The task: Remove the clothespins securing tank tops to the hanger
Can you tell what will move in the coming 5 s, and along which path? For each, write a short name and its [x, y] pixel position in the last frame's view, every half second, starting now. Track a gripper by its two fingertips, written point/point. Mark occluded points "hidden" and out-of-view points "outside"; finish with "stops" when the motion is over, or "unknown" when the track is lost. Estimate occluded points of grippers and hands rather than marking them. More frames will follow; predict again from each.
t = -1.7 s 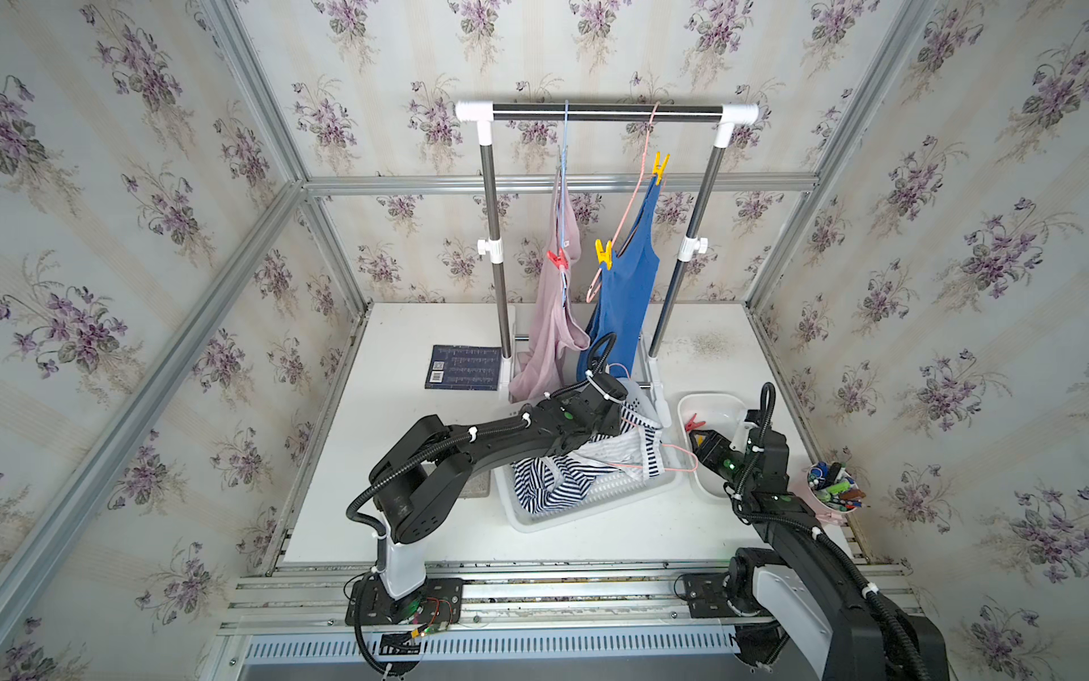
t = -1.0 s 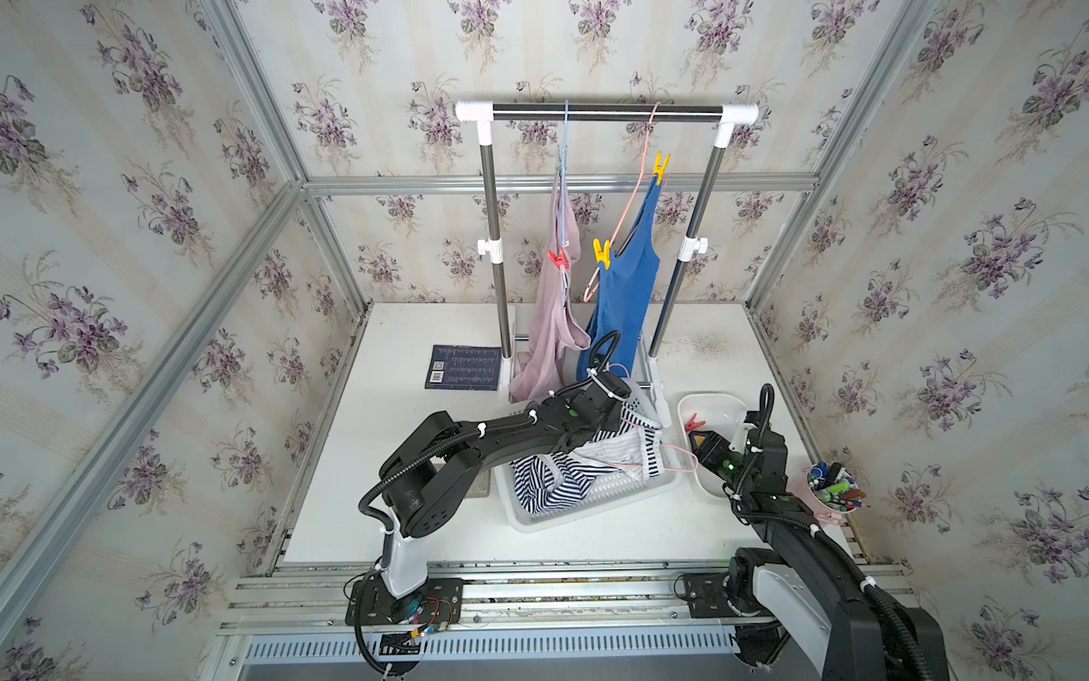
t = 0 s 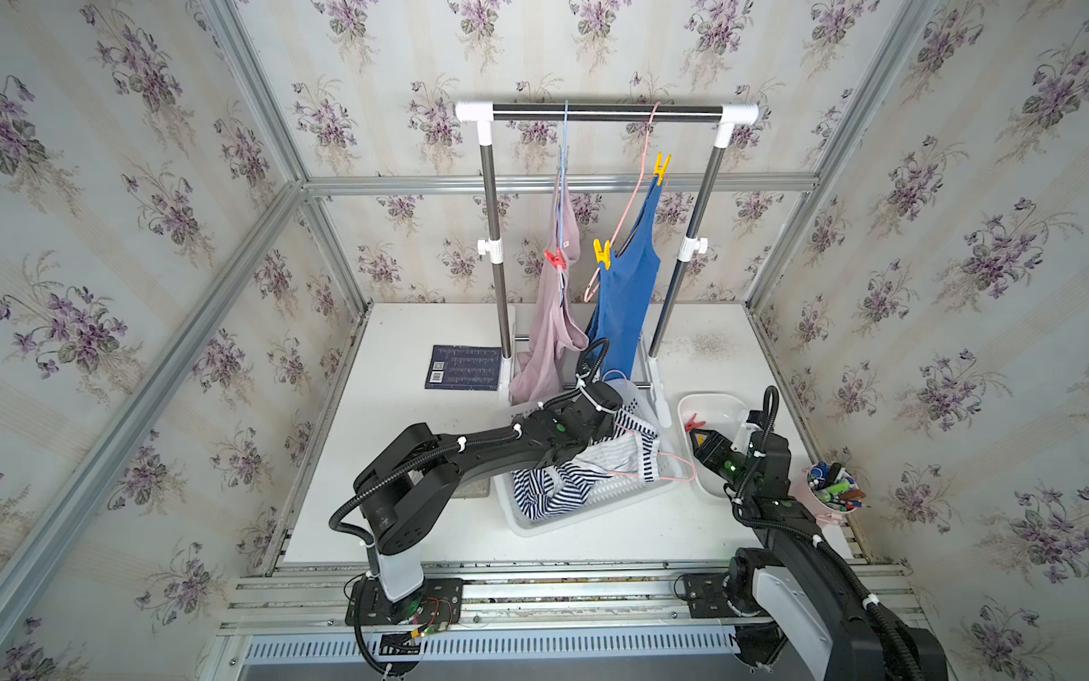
pink wire hanger: [619, 441] [619, 441] [616, 441] [614, 443] [607, 421] [599, 400] [592, 378] [594, 371] stops
navy and white striped tank top: [584, 463] [584, 463] [582, 463] [582, 466] [585, 458] [588, 449] [590, 441] stops
robot's left gripper: [597, 405]/[599, 405] [601, 403]/[612, 404] [599, 405]/[608, 405] [603, 401]/[607, 402] [602, 390]/[606, 390] [573, 382]/[576, 382] [577, 345]/[581, 346] [585, 326]/[589, 327] [587, 332]/[591, 332] stops
robot's right gripper: [693, 432]/[710, 444] [692, 435]/[709, 446] [691, 436]/[708, 448] [691, 436]/[708, 448] [693, 426]/[710, 436] [697, 406]/[714, 412] [669, 398]/[690, 394] [673, 389]/[692, 376] [654, 387]/[670, 374] [653, 376]/[669, 369] [664, 370]/[666, 369]

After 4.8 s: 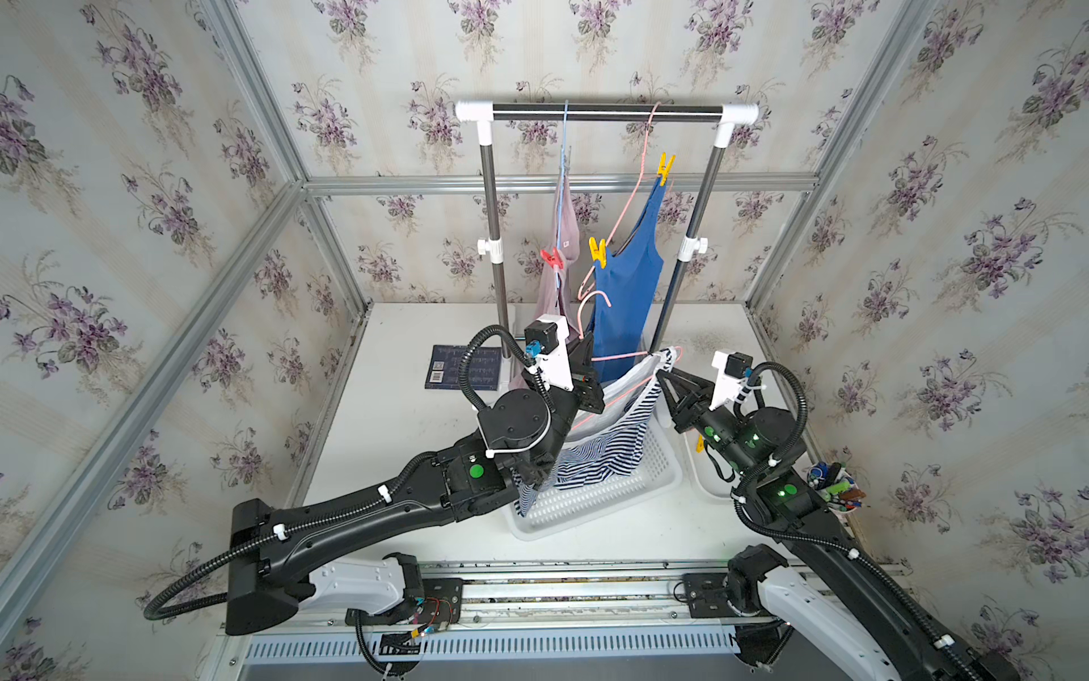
pink wire hanger: [592, 368] [599, 368] [601, 373] [601, 361] [613, 350] [612, 347] [613, 352] [622, 358] [629, 357] stops
navy and white striped tank top: [589, 434] [590, 438] [592, 436] [588, 437] [579, 444] [574, 447] [571, 450] [568, 455] stops
robot's left gripper: [588, 336]/[592, 336] [594, 331]/[597, 331] [595, 338]/[598, 339] [588, 320]/[592, 321] [625, 297]/[628, 298] [620, 296]/[624, 297] [620, 301]/[623, 301] [617, 313]/[620, 313] [624, 307]/[627, 307] stops
robot's right gripper: [660, 372]/[667, 369] [671, 372]/[673, 372] [693, 363]/[694, 364] [684, 376]/[685, 376] [655, 401]/[656, 401] [653, 415]/[655, 415] [631, 437]/[633, 436] [633, 437]/[643, 432] [622, 443]/[636, 427] [591, 434]/[607, 413] [568, 433]/[582, 415]

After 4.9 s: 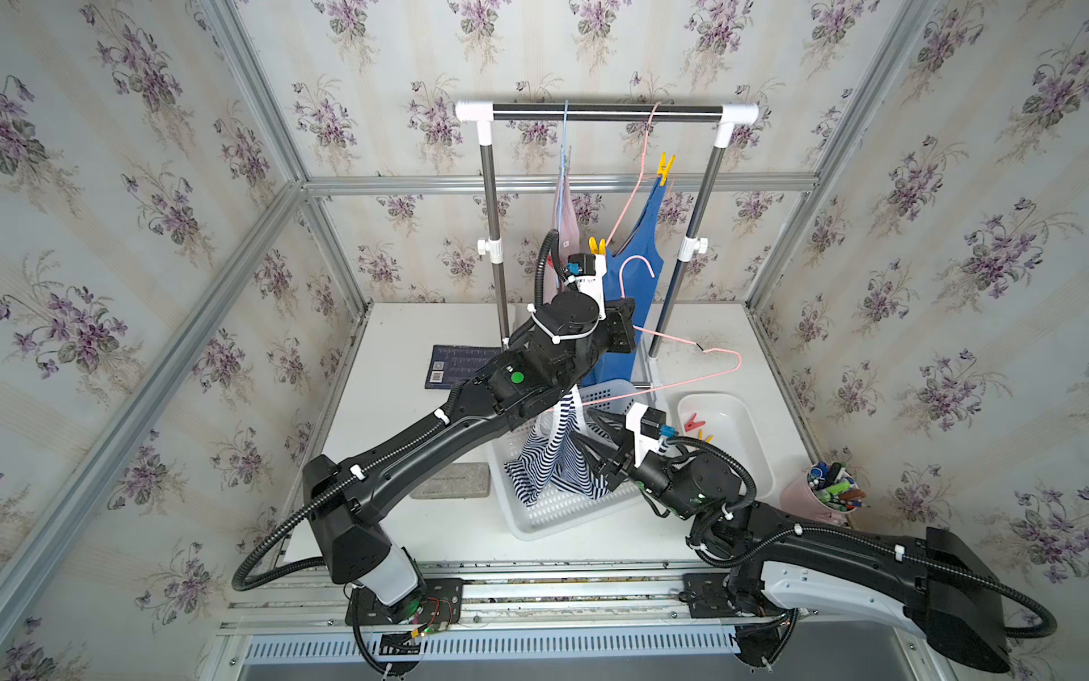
pink wire hanger: [635, 354] [635, 357] [636, 359] [639, 358] [636, 357] [635, 351] [641, 348] [644, 349] [644, 350] [635, 351] [613, 348]
robot's right gripper: [572, 433]/[587, 412] [572, 423]/[573, 421] [571, 427]/[585, 414] [550, 430]/[551, 428] [523, 443]/[524, 441] [520, 436]/[521, 434] [518, 434]/[519, 431] [505, 424]/[506, 422] [508, 424]/[510, 422] [497, 404]/[498, 401] [538, 427]/[540, 425]

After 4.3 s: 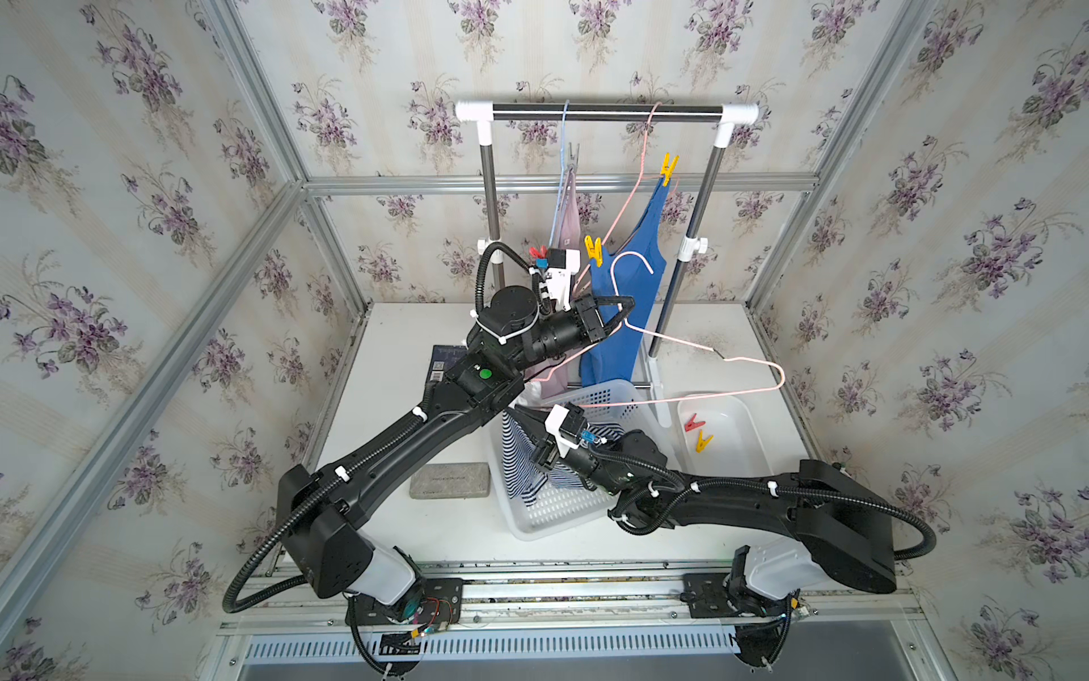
pink wire hanger: [643, 352] [622, 350] [600, 347] [578, 344] [521, 338] [509, 356] [547, 384] [560, 388] [573, 392] [582, 395] [582, 395]
robot's left gripper: [631, 303]/[633, 302] [628, 297]/[629, 297] [602, 293]/[604, 293] [562, 298]/[566, 298] [484, 291]/[487, 291] [488, 314]/[492, 315] [547, 348]/[551, 350] [572, 343]/[576, 344] [582, 341]/[586, 342] stops
robot's right gripper: [507, 407]/[509, 405] [510, 423]/[511, 420] [570, 423]/[571, 421] [613, 404]/[615, 403] [605, 410]/[608, 409] [614, 398]/[640, 380] [608, 350]/[621, 328] [604, 353]/[609, 334] [599, 344]/[602, 330] [600, 325]/[601, 315] [598, 334]/[600, 325]

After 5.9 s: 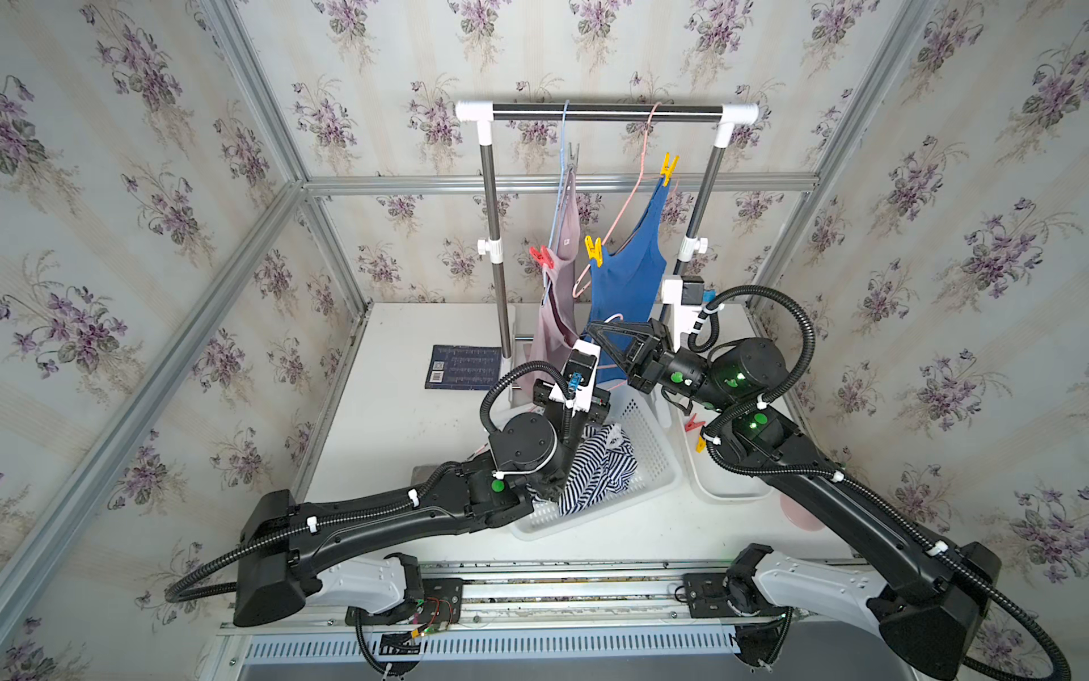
pink wire hanger: [585, 397] [627, 399] [642, 400] [639, 400] [636, 399] [622, 386] [596, 343] [569, 289] [538, 262] [507, 234] [494, 211]
robot's left gripper: [590, 347]/[593, 348] [551, 350]/[607, 388] [547, 372]/[583, 422] [566, 403]/[594, 453] [567, 421]/[584, 448] [567, 429]/[568, 431] [551, 404]/[553, 406] [510, 375]/[512, 376] [448, 324]/[450, 324] [439, 311]/[442, 311] [467, 299]/[469, 300]
robot's right gripper: [591, 325]/[591, 324] [623, 319]/[623, 318] [625, 337]/[625, 336] [623, 336]/[623, 334] [629, 334]/[629, 332] [633, 335]/[635, 329] [639, 371]/[642, 339] [635, 392]/[641, 354] [621, 386]/[634, 358] [614, 387]/[629, 365] [609, 386]/[627, 368]

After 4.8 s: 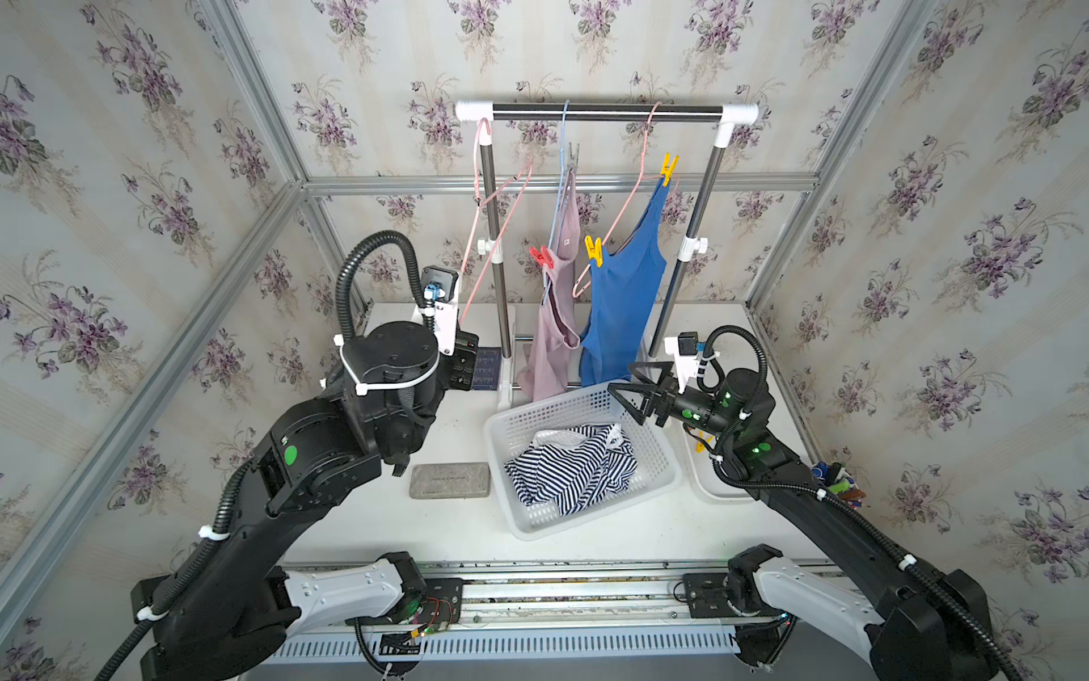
pink wire hanger: [488, 218] [503, 200] [513, 187] [507, 189] [505, 187] [505, 199] stops
robot's left gripper: [454, 312]/[457, 312] [474, 278]/[477, 279] [477, 269]/[479, 269] [480, 257]/[482, 257] [486, 254]/[488, 255] [481, 271]/[490, 272] [448, 298]/[503, 306] [432, 308]/[490, 318] [500, 301]/[551, 324] [526, 284]/[579, 305] [529, 284]/[571, 298]

